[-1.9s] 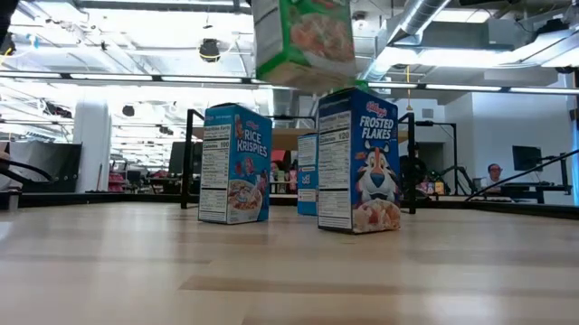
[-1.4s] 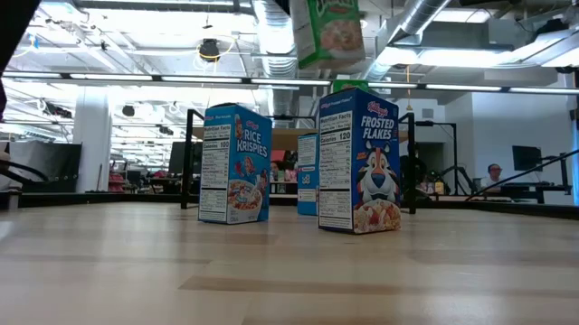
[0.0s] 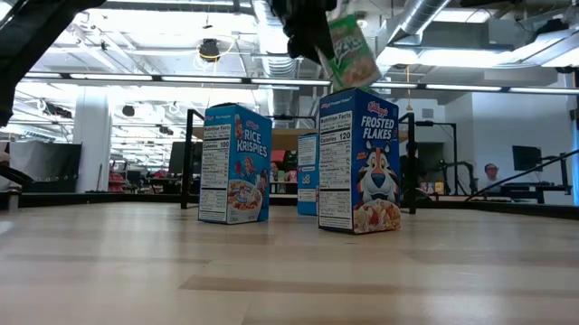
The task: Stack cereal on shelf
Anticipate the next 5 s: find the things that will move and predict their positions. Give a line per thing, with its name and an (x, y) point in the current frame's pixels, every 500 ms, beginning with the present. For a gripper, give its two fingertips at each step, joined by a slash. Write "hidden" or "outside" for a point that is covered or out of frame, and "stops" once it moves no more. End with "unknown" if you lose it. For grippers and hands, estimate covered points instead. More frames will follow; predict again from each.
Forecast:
green Apple Jacks cereal box: (346, 54) (344, 75) (343, 81) (342, 84) (342, 90) (342, 97) (340, 98) stops
robot's left gripper: (331, 67)/(333, 59) (328, 85)/(329, 82) (329, 92)/(330, 89) (326, 94)/(327, 91) (325, 94)/(326, 92) (328, 93)/(329, 91) (336, 87)/(340, 85) (335, 78)/(341, 77) (327, 62)/(333, 60) (289, 57)/(294, 53) (303, 79)/(303, 79)

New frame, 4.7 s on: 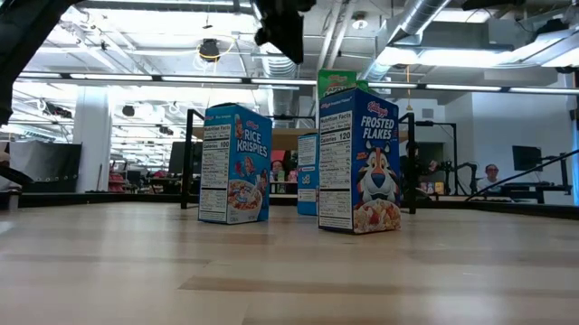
green Apple Jacks cereal box: (337, 101) (338, 101) (343, 101) (349, 101) stops
robot's left gripper: (302, 64)/(303, 64) (310, 84)/(310, 84) (320, 88)/(320, 88) (329, 89)/(329, 89) (307, 43)/(307, 43) outside outside outside outside outside outside

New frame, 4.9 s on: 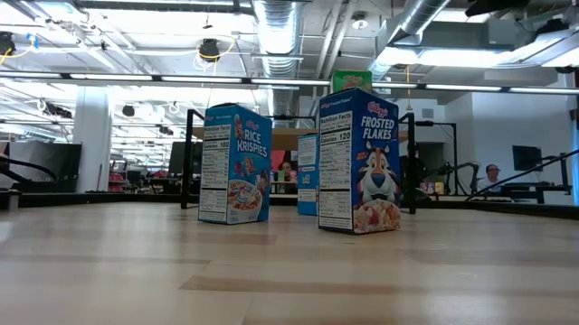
blue Frosted Flakes cereal box: hidden hidden hidden hidden (2, 139) (3, 138) (4, 140) (5, 140) (18, 140) (59, 110) (167, 47)
robot's left gripper: outside outside outside outside outside outside outside outside outside (50, 53)/(74, 49) outside

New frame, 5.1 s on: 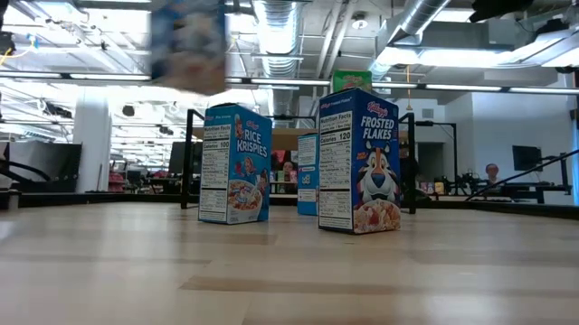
blue Frosted Flakes cereal box: (188, 34) (262, 56) (287, 67) (285, 81) (283, 95) (283, 107) (290, 110) stops
robot's left gripper: outside (257, 35)/(261, 29) (278, 49)/(280, 48) (281, 85)/(281, 83) (278, 90)/(278, 90) (278, 90)/(277, 90) (279, 88)/(280, 89) (263, 75)/(264, 70) (307, 17)/outside (328, 52)/(351, 26) (347, 71)/(386, 41)

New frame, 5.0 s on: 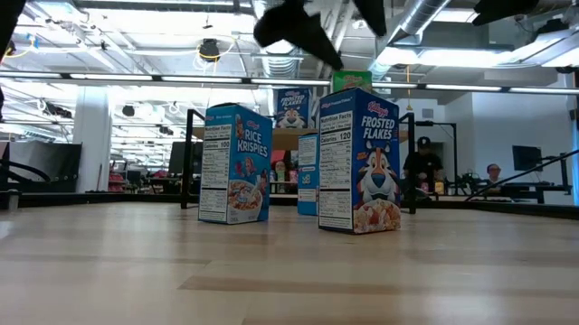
blue Frosted Flakes cereal box: (359, 161) (359, 161) (356, 161) (362, 157) (369, 152) (359, 125) (326, 64) (293, 2) (308, 23) (291, 71) (294, 82)
robot's left gripper: (347, 71)/(386, 41) (333, 106)/(378, 89) (320, 107)/(366, 91) (326, 128)/(367, 117) (340, 129)/(377, 117) (360, 81)/(397, 63) outside outside (302, 10)/outside (284, 59)/(290, 49) (283, 72)/(288, 62)
robot's right gripper: (480, 21)/(479, 36) (486, 26)/(484, 41) (486, 26)/(484, 41) (487, 27)/(485, 41) (488, 29)/(486, 43) (492, 33)/(489, 46) (495, 36)/(492, 48) (494, 37)/(492, 48) (494, 38)/(492, 49) (490, 38)/(492, 49) (487, 40)/(492, 49)

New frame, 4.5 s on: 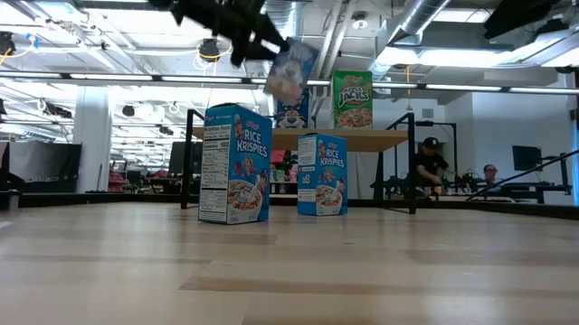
blue Frosted Flakes cereal box: (291, 71) (294, 82) (297, 88) (303, 94) (300, 101) (298, 103) stops
robot's left gripper: (284, 59)/(290, 49) (283, 72)/(288, 62) (291, 77)/(297, 68) (298, 82)/(306, 75) (291, 94)/(300, 88) (285, 99)/(294, 94) (276, 115)/(286, 112) (274, 115)/(284, 111) (259, 106)/(269, 105) (291, 42)/(297, 22) outside

